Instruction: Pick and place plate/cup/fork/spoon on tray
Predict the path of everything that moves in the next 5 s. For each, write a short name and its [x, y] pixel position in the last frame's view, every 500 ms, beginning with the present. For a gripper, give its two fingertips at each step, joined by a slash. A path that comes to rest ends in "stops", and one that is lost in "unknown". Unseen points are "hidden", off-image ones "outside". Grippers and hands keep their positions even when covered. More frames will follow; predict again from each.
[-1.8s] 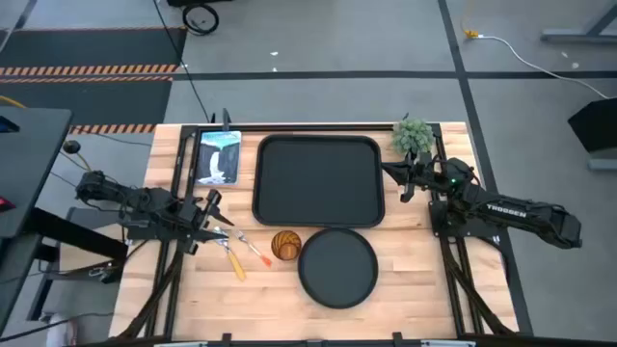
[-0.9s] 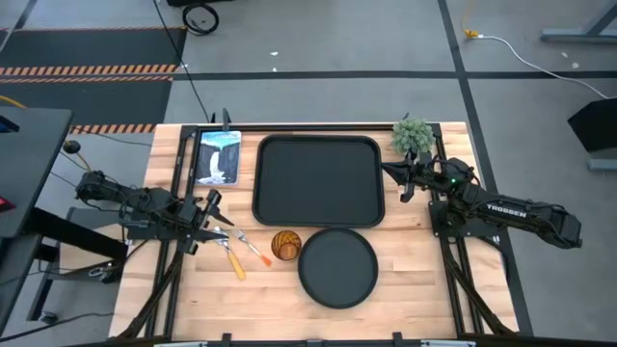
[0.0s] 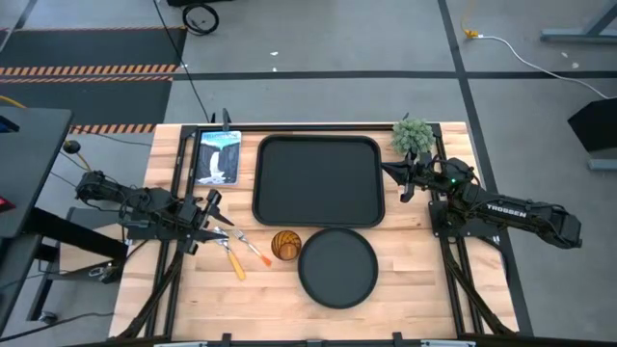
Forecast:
robot's left gripper: [234, 225]/[229, 237] [233, 224]/[227, 235] [234, 211]/[231, 222] [234, 198]/[233, 210] [232, 195]/[232, 206] [232, 194]/[232, 205] [237, 194]/[237, 204] [245, 209]/[245, 218] [250, 217]/[251, 226] stops
robot's right gripper: [381, 165]/[381, 164] [388, 155]/[388, 154] [381, 167]/[381, 166] [341, 171]/[341, 170] [315, 181]/[315, 181] [289, 222]/[289, 221] [286, 227]/[285, 219] [284, 227]/[283, 217] [280, 233]/[280, 222] stops

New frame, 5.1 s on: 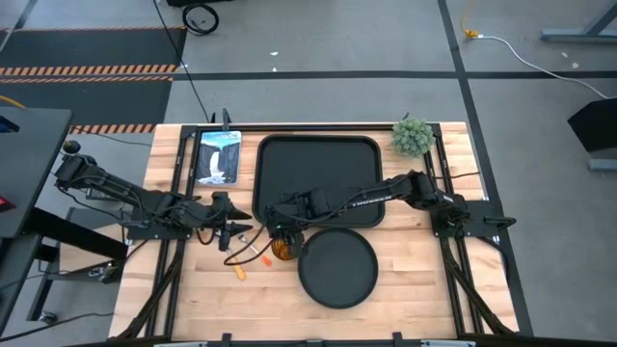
amber glass cup: [286, 245] [286, 245] [286, 245] [290, 246] [295, 235] [308, 201] [328, 168] [342, 150] [351, 149] [362, 149] [362, 147]
robot's right gripper: [283, 237]/[282, 224] [288, 239]/[287, 227] [292, 240]/[292, 232] [292, 235]/[292, 235] [293, 224]/[293, 224] [312, 188]/[312, 187] [332, 152]/[332, 152] [347, 134]/[347, 134] [352, 134]/[352, 133] [367, 138]/[367, 138] [365, 138]/[365, 138]

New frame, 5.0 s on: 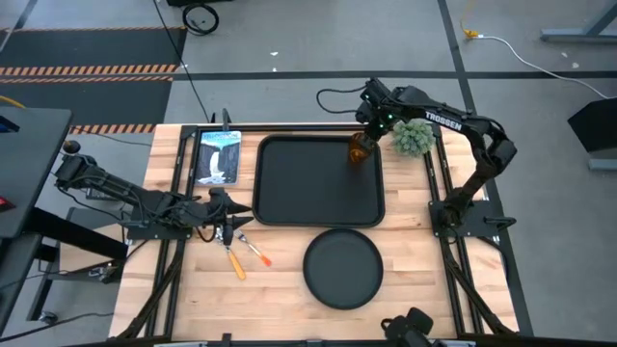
robot's left gripper: [251, 209]/[253, 218] [251, 209]/[253, 218] [251, 209]/[253, 218] [251, 209]/[253, 218] [251, 209]/[253, 217] [251, 208]/[253, 217] [251, 208]/[253, 217] [252, 200]/[254, 210] stops
robot's right gripper: [365, 138]/[365, 138] [371, 137]/[372, 136] [371, 139]/[373, 137] [371, 138]/[375, 135] [373, 135]/[377, 130] [348, 143]/[352, 136] [328, 186]/[328, 178] [352, 226]/[355, 220] [374, 251]/[380, 245] [375, 263]/[381, 257] [377, 261]/[378, 260]

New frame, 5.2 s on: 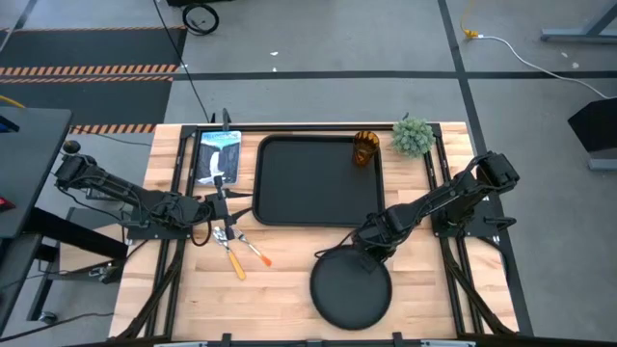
round black plate: [351, 287] [335, 266] [336, 227] [339, 209] [341, 192] stops
robot's left gripper: [253, 195]/[255, 206] [253, 195]/[255, 206] [253, 195]/[255, 206] [253, 195]/[255, 206] [253, 195]/[255, 206] [253, 195]/[255, 206] [256, 213]/[256, 225] [256, 218]/[257, 225] [256, 219]/[260, 223] [258, 232]/[266, 234] [248, 247]/[257, 246]
robot's right gripper: [378, 261]/[378, 261] [365, 246]/[365, 246] [368, 208]/[368, 208] [374, 191]/[374, 191] [373, 188]/[375, 188] [374, 186]/[378, 186] [356, 182]/[359, 179] [331, 192]/[332, 187] [332, 187]/[334, 181] [335, 193]/[336, 187] [333, 195]/[334, 190]

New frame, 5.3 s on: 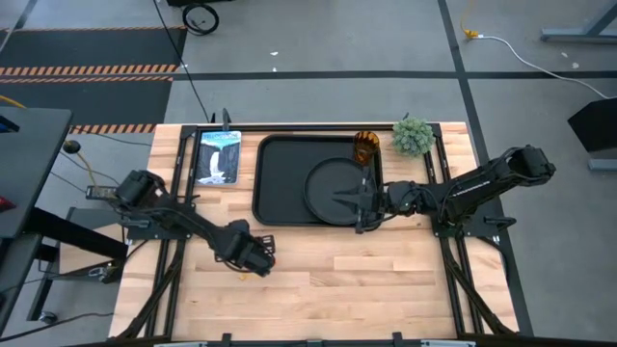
fork with orange handle: [253, 248] [253, 248] [255, 250] [255, 253] [264, 258] [278, 244] [287, 213] [292, 191] [296, 189] stops
robot's left gripper: [246, 249]/[256, 247] [245, 250]/[254, 249] [252, 251]/[254, 252] [254, 254]/[255, 255] [265, 260]/[266, 260] [282, 247]/[283, 247] [290, 211]/[291, 211] [290, 186]/[291, 186] [296, 187]/[297, 187] [294, 189]/[299, 190] [290, 210]/[295, 211]

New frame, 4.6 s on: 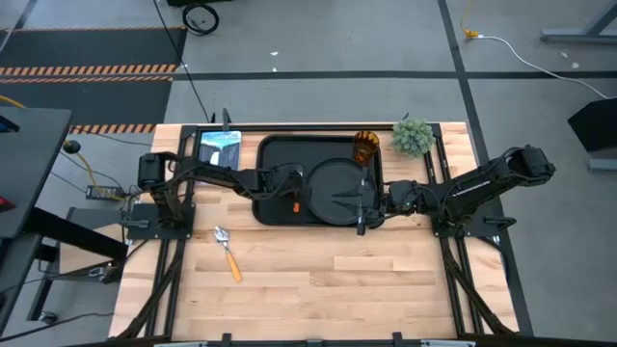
robot's left gripper: [296, 194]/[301, 195] [291, 210]/[296, 211] [292, 208]/[297, 210] [296, 207]/[300, 208] [298, 206]/[302, 208] [294, 213]/[298, 215] [259, 266]/[265, 267] [225, 273]/[232, 274] [229, 261]/[236, 260] [224, 262]/[237, 261] [228, 266]/[238, 265]

